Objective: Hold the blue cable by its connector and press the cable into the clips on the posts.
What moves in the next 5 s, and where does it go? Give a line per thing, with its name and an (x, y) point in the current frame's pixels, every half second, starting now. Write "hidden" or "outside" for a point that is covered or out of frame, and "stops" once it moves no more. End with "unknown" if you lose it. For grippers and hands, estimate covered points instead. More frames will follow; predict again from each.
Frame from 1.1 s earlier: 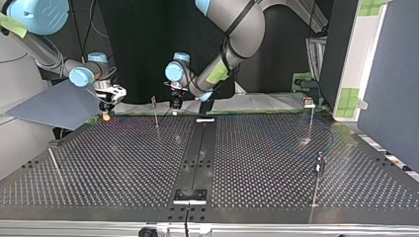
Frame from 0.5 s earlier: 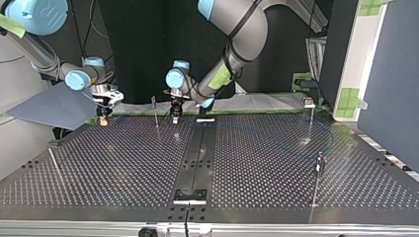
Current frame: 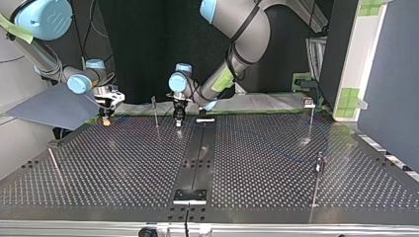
blue cable: (254, 137) (257, 130) (257, 120) (256, 118) (256, 115) stops
robot's left gripper: (179, 125) (179, 122) (172, 115) (170, 103) (157, 97) (157, 96) (158, 95) (161, 92) (163, 94) (179, 100) (187, 92)
robot's right gripper: (110, 120) (112, 120) (114, 120) (115, 119) (116, 119) (116, 119) (116, 120) (118, 119) (120, 119) (122, 119) (123, 119)

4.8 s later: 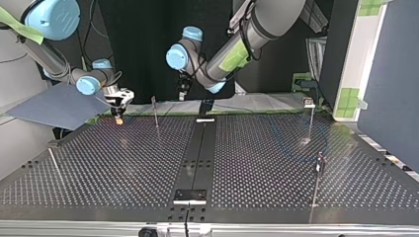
robot's left gripper: (184, 96) (191, 86) (196, 81) (198, 81) (202, 78) (209, 75) (223, 64) (231, 56) stops
robot's right gripper: (123, 119) (125, 118) (126, 118) (127, 118) (124, 121) (116, 126) (109, 130) stops

